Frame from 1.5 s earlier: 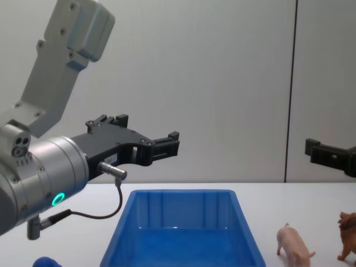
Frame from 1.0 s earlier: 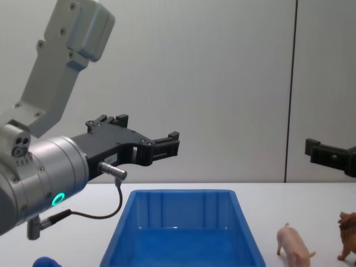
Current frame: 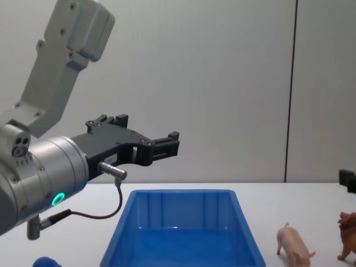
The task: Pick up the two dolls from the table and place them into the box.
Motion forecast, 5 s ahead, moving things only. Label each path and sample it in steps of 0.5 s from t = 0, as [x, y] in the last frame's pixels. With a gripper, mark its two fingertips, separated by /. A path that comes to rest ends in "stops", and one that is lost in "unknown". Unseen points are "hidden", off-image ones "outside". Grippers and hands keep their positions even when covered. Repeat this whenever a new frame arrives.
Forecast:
brown toy lion: [355, 240] [355, 240] [355, 240] [355, 238] [336, 227] [293, 208] [251, 188] [215, 188] [189, 217] [164, 245] [164, 245]
right gripper: [343, 177]/[355, 167] [345, 206]/[355, 193] [348, 234]/[355, 219] [352, 250]/[355, 236] [337, 238]/[340, 228] [294, 213]/[301, 205] [251, 188]/[263, 182] [229, 177]/[247, 170] [240, 185]/[265, 175] [250, 193]/[284, 181] [271, 228]/[306, 211]

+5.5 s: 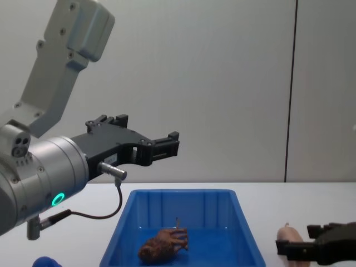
brown toy lion: [164, 245] [164, 245] [164, 245] [164, 245] [164, 245] [158, 244] stops
pink toy pig: [294, 248] [291, 245] [270, 222] [249, 200] [228, 177] [203, 229] [193, 250] stops
left gripper: [123, 119]/[175, 137] [123, 119]/[175, 137] [123, 119]/[175, 137] [123, 119]/[175, 137] [123, 119]/[175, 137] [123, 119]/[175, 137] [123, 119]/[175, 137] [112, 125]/[164, 143] [65, 161]/[121, 175] [29, 211]/[87, 222] [19, 247]/[72, 256]
right gripper: [280, 248]/[310, 231] [290, 248]/[306, 239] [269, 224]/[284, 215] [248, 199]/[263, 192] [226, 175]/[241, 169] [218, 176]/[245, 167] [245, 180]/[274, 167] [279, 184]/[306, 167] [290, 186]/[317, 167] [293, 186]/[320, 167] [294, 187]/[321, 167]

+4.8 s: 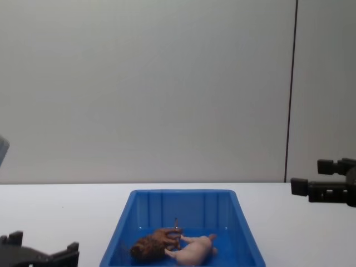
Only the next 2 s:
round blue toy: [47, 266] [47, 266] [52, 251] [89, 241] [147, 235]
left gripper: [17, 237]/[74, 248] [22, 263]/[70, 266] [34, 247]/[70, 253] [73, 211]/[108, 221] [131, 163]/[169, 177]

